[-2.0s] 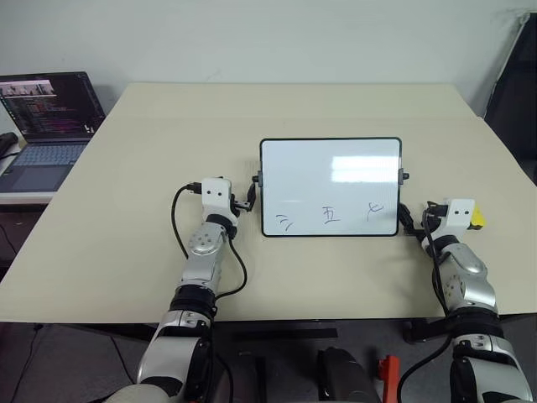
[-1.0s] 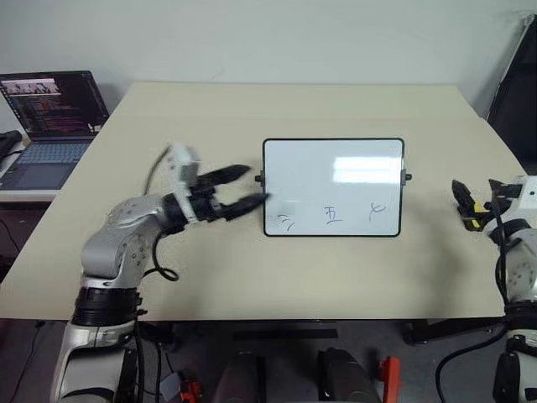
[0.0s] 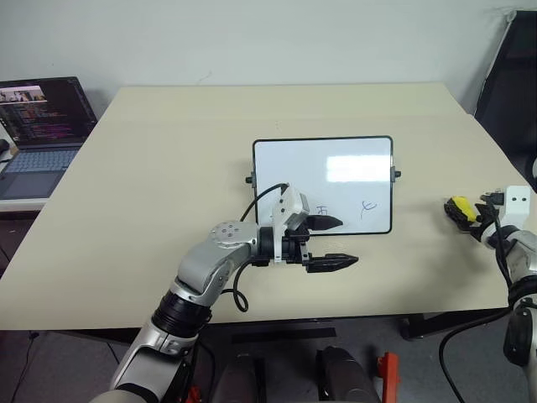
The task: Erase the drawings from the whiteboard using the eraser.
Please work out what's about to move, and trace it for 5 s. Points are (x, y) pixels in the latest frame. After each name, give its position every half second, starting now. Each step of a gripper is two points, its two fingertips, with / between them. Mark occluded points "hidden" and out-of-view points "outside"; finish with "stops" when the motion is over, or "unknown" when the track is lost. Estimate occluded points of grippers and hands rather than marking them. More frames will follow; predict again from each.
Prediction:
yellow and black eraser: (461, 212) (460, 210) (478, 137) (321, 166) (301, 188) (280, 209) (285, 225) (289, 202) (297, 226) (353, 195) (432, 224)
left gripper: (359, 259)/(343, 223) (357, 258)/(340, 223) (322, 242)/(306, 211) (263, 240)/(245, 211) (260, 244)/(240, 215) (256, 248)/(235, 219) (257, 243)/(237, 214) (257, 240)/(237, 211) (258, 238)/(239, 209) (263, 235)/(244, 205) (259, 233)/(243, 200)
right gripper: (444, 205)/(473, 202) (446, 203)/(467, 202) (467, 134)/(490, 128) (301, 168)/(324, 158) (288, 192)/(301, 180) (275, 216)/(278, 201) (279, 232)/(282, 217) (282, 208)/(286, 194) (288, 233)/(294, 219) (333, 199)/(352, 186) (409, 226)/(430, 216)

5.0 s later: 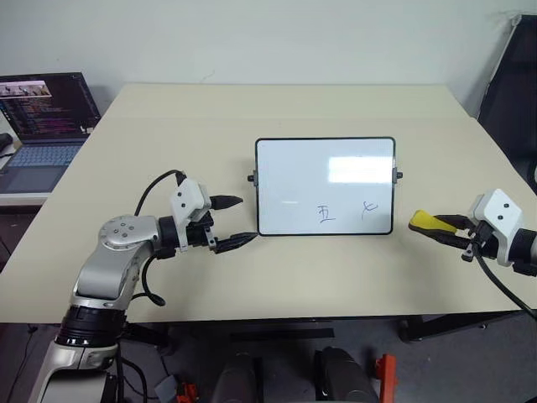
yellow and black eraser: (432, 224) (436, 227) (439, 227) (438, 211) (420, 186) (331, 194) (331, 199) (324, 233) (328, 233) (331, 229) (338, 220)
left gripper: (259, 233)/(243, 200) (258, 238)/(243, 204) (258, 238)/(243, 205) (260, 232)/(246, 198) (261, 230)/(246, 197) (272, 241)/(257, 208) (273, 241)/(257, 208) (272, 240)/(257, 207) (273, 237)/(257, 204) stops
right gripper: (409, 226)/(430, 216) (413, 229)/(435, 219) (415, 229)/(437, 219) (415, 212)/(437, 202) (397, 188)/(420, 179) (313, 196)/(330, 186) (316, 202)/(329, 191) (315, 239)/(322, 225) (319, 239)/(325, 225) (321, 234)/(329, 221) (323, 224)/(336, 213)

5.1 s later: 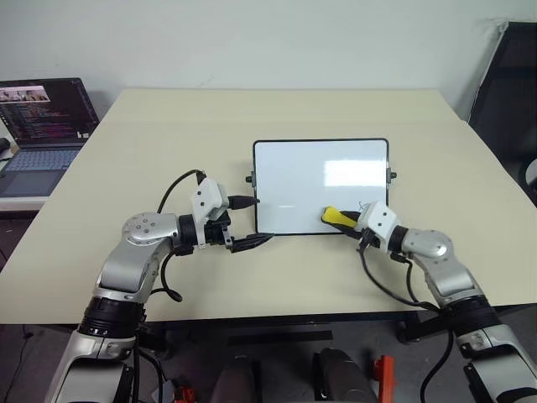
yellow and black eraser: (339, 218) (409, 205) (454, 198) (400, 182) (383, 190) (368, 218) (392, 213) (444, 186) (496, 158) (477, 202) (465, 212)
left gripper: (275, 234)/(260, 201) (268, 224)/(254, 189) (262, 220)/(249, 185) (277, 225)/(261, 190) (282, 234)/(268, 200) (280, 234)/(268, 199) (288, 235)/(276, 200) (303, 236)/(291, 200) (318, 237)/(306, 200) (331, 245)/(320, 206) (304, 218)/(289, 182)
right gripper: (324, 222)/(337, 211) (388, 206)/(409, 197) (430, 198)/(455, 190) (381, 180)/(403, 175) (368, 189)/(386, 183) (357, 221)/(369, 210) (383, 216)/(395, 207) (434, 186)/(451, 180) (485, 155)/(507, 154) (465, 195)/(487, 194) (456, 194)/(486, 186)

